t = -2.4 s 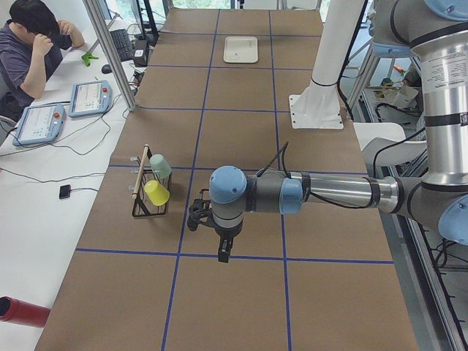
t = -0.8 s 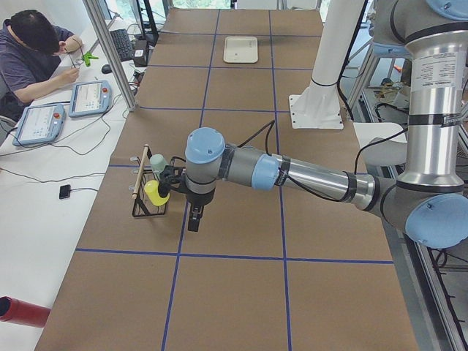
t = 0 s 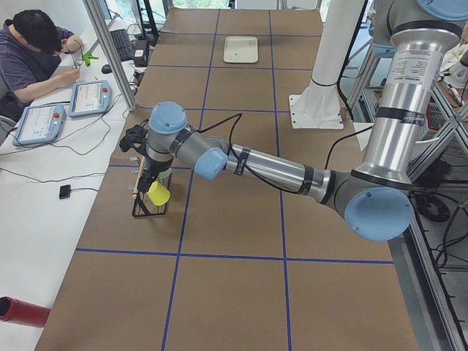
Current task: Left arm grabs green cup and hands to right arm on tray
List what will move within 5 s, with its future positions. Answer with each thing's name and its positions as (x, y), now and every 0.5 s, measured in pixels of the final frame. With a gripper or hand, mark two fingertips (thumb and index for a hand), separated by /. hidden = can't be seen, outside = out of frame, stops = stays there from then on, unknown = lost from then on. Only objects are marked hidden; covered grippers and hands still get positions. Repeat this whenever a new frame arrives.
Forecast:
pale green cup: (161, 166) (161, 166) (161, 166) (161, 166) (161, 166) (161, 166) (161, 166) (161, 166) (162, 166) (158, 160) (156, 152)
human hand on the right: (64, 50)/(61, 45) (64, 50)/(62, 45) (64, 50)/(62, 46) (65, 52)/(61, 51) (66, 53)/(61, 56) (65, 53)/(60, 56) stops
robot's left gripper: (146, 190)/(161, 170) (144, 156)/(158, 139) (150, 154)/(162, 139) (156, 161)/(168, 147) (154, 166)/(166, 152) (152, 167)/(163, 153) (152, 167)/(163, 155) (152, 168)/(163, 155) (154, 168)/(162, 157) (152, 163)/(160, 154) (148, 153)/(157, 142)

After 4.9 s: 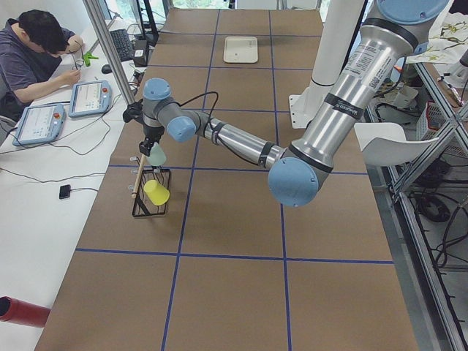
pale green cup: (155, 154) (163, 138) (171, 123) (180, 106) (193, 88) hidden hidden hidden hidden hidden hidden
robot's left gripper: (148, 155)/(156, 145) (158, 140)/(166, 129) (165, 125)/(171, 113) (176, 110)/(179, 96) (192, 94)/(194, 80) (205, 75)/(206, 61) (222, 52)/(223, 37) (231, 37)/(233, 21) (235, 33)/(236, 17) (236, 34)/(237, 18) (243, 37)/(244, 21)
robot's right gripper: (230, 8)/(225, 2) (231, 9)/(226, 3) (225, 7)/(221, 2) (218, 6)/(217, 3) (214, 2)/(214, 1) (214, 11)/(214, 14) (223, 16)/(220, 24) (234, 12)/(230, 25) (246, 5)/(242, 24) (254, 4)/(251, 25) (252, 2)/(249, 23)

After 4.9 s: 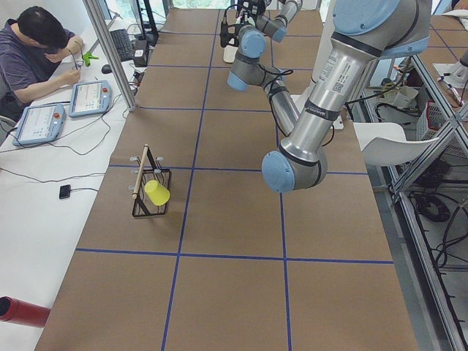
human hand on the right: (58, 55)/(50, 58) (60, 54)/(52, 58) (61, 54)/(55, 57) (63, 53)/(57, 56) (64, 51)/(59, 53) (66, 49)/(61, 50) (65, 48)/(60, 49) (64, 47)/(59, 48) (64, 47)/(59, 48) (64, 48)/(59, 50) (63, 50)/(57, 52)
robot's right gripper: (253, 2)/(250, 23) (249, 1)/(246, 23) (250, 2)/(247, 23) (251, 3)/(249, 24) (252, 4)/(249, 25) (251, 8)/(249, 25) (249, 10)/(248, 26) (249, 12)/(247, 25) (248, 14)/(246, 26) (247, 17)/(246, 24) (245, 20)/(245, 21)

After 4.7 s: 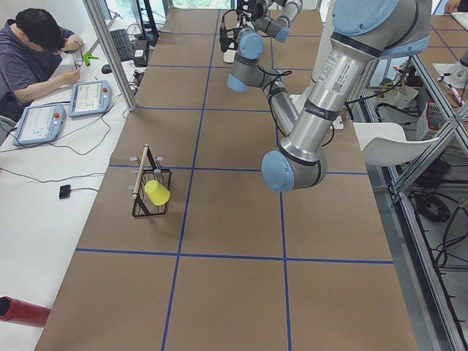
pale green cup: hidden hidden (236, 30) (229, 31) (221, 31) (213, 32) (221, 32) (231, 32) (238, 34) (241, 39) (242, 42)
human hand on the right: (64, 48)/(58, 50) (61, 51)/(55, 54) (59, 54)/(52, 58) (60, 54)/(53, 57) (61, 54)/(55, 57) (61, 53)/(56, 56) (61, 51)/(57, 51) (61, 49)/(57, 46) (61, 48)/(58, 42) stops
robot's left gripper: (242, 39)/(241, 23) (240, 45)/(242, 22) (233, 50)/(236, 27) (232, 52)/(235, 30) (229, 62)/(231, 40) (223, 80)/(225, 60) (217, 99)/(221, 82) (208, 128)/(216, 113) (188, 174)/(200, 157) (183, 237)/(191, 213) (193, 257)/(198, 230)
robot's right gripper: (246, 20)/(246, 21) (245, 18)/(245, 19) (239, 22)/(239, 23) (222, 36)/(222, 37) (209, 40)/(209, 40) (212, 33)/(212, 33) (224, 30)/(224, 29) (234, 31)/(234, 31) (240, 37)/(240, 37) (243, 41)/(243, 41) (242, 45)/(242, 45)

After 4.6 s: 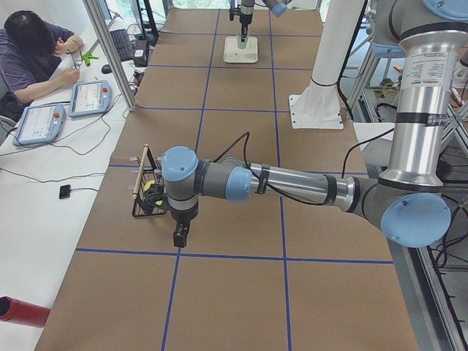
human hand on the right: (61, 48)/(59, 41) (61, 48)/(60, 41) (61, 48)/(60, 41) (62, 49)/(61, 44) (66, 53)/(63, 53) (68, 56)/(65, 60) (69, 56)/(65, 61) (66, 54)/(63, 57) (63, 52)/(60, 53) (62, 50)/(58, 49) (61, 48)/(57, 45)
robot's left gripper: (184, 244)/(191, 219) (194, 257)/(199, 230) (195, 258)/(200, 231) (195, 258)/(200, 230) (196, 258)/(200, 231) (197, 261)/(201, 234) (205, 264)/(208, 236) (208, 259)/(212, 232) (209, 259)/(214, 232) stops
robot's right gripper: (243, 42)/(243, 41) (241, 46)/(241, 45) (240, 49)/(239, 41) (235, 37)/(233, 29) (230, 19)/(227, 12) (234, 8)/(232, 1) (244, 7)/outside stops

